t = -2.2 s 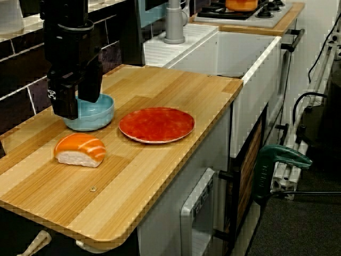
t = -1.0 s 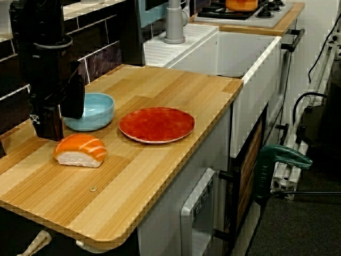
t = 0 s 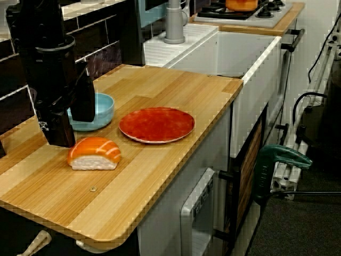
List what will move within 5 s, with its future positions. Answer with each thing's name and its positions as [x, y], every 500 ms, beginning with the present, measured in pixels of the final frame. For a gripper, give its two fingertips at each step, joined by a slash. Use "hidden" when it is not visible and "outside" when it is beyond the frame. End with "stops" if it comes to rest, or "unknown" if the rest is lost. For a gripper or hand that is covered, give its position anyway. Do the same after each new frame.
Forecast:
salmon sushi toy: [94, 154] [94, 154] [94, 154] [94, 154] [94, 153] [97, 145] [112, 113] [125, 88] [134, 96] [142, 103] [149, 110]
black robot gripper: [63, 145]/[84, 120] [78, 141]/[99, 116] [86, 143]/[107, 118] [82, 155]/[104, 130] [84, 160]/[104, 137] [90, 156]/[108, 136] [103, 123]/[122, 104] [116, 98]/[134, 81] [126, 105]/[143, 88] [135, 111]/[152, 95] [140, 116]/[158, 100]

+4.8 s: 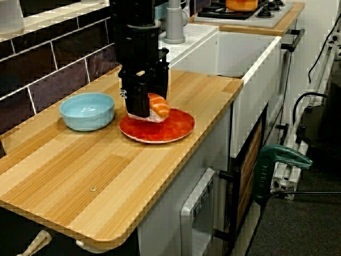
salmon sushi toy: [148, 107] [152, 115] [155, 120] stops
light blue bowl: [87, 112] [87, 112] [87, 112] [87, 112] [87, 112] [87, 112] [86, 112] [96, 108] [106, 104] [131, 96] [157, 88]
black robot gripper: [140, 115]/[157, 99] [139, 116]/[158, 101] [130, 114]/[151, 99] [109, 107]/[133, 92] [88, 100]/[115, 85] [92, 102]/[119, 89] [96, 105]/[124, 92] [107, 105]/[134, 94] [118, 104]/[144, 95] [141, 96]/[166, 88] [164, 89]/[187, 81]

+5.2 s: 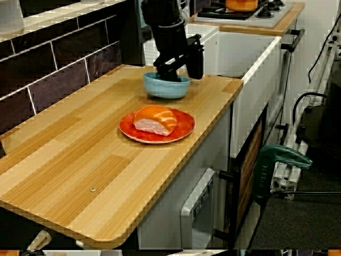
salmon sushi toy: [155, 120] [155, 120] [155, 120] [155, 120] [155, 120] [155, 120] [155, 120] [155, 120] [155, 120] [155, 120] [142, 112]
light blue bowl: [167, 85] [181, 81] [189, 79] stops
black robot gripper: [173, 86]/[196, 78] [188, 81]/[212, 73] [190, 74]/[213, 64] [171, 64]/[193, 51] [146, 70]/[169, 56] [130, 95]/[152, 80] [134, 108]/[155, 91] [141, 115]/[161, 95] [146, 122]/[164, 101] [146, 129]/[163, 107] [135, 124]/[151, 103]

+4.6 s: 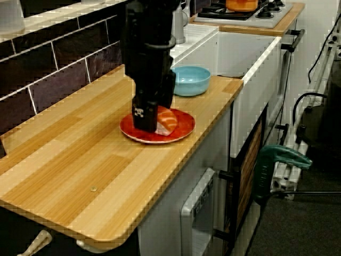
salmon sushi toy: [155, 120] [139, 110] [124, 101] [106, 109] [88, 129] [91, 129] [94, 130] [96, 130] stops
black robot gripper: [145, 130]/[163, 109] [132, 122]/[148, 102] [119, 114]/[134, 95] [102, 122]/[117, 104] [82, 142]/[98, 123] [97, 122]/[115, 104] [113, 102]/[131, 85] [128, 81]/[148, 66] [151, 80]/[170, 66] [172, 85]/[189, 72] [175, 96]/[189, 82]

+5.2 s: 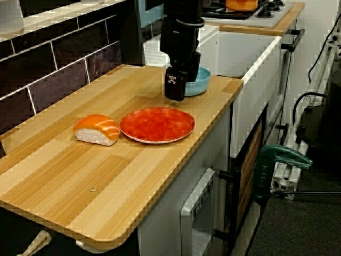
light blue bowl: [188, 81] [179, 75] [171, 69] [150, 68] [121, 72] [120, 85] [119, 93] stops
black robot gripper: [175, 100]/[189, 85] [167, 92]/[178, 79] [160, 84]/[166, 74] [138, 84]/[144, 74] [108, 89]/[115, 77] [106, 95]/[115, 84] [102, 101]/[115, 88] [97, 107]/[115, 90] [92, 115]/[114, 95] [90, 125]/[111, 104] [87, 134]/[109, 113]

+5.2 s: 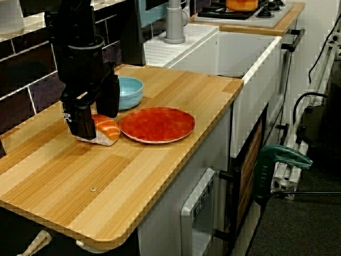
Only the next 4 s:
salmon sushi toy: [97, 130] [97, 126] [102, 103] [112, 81] [144, 67] [176, 53] [183, 69] [178, 75] [174, 82]
black robot gripper: [86, 138]/[108, 116] [89, 134]/[106, 117] [93, 109]/[111, 94] [102, 87]/[121, 73] [134, 72]/[155, 61] [166, 58]/[188, 49] [175, 73]/[194, 66] [170, 77]/[191, 69] [166, 81]/[188, 73]

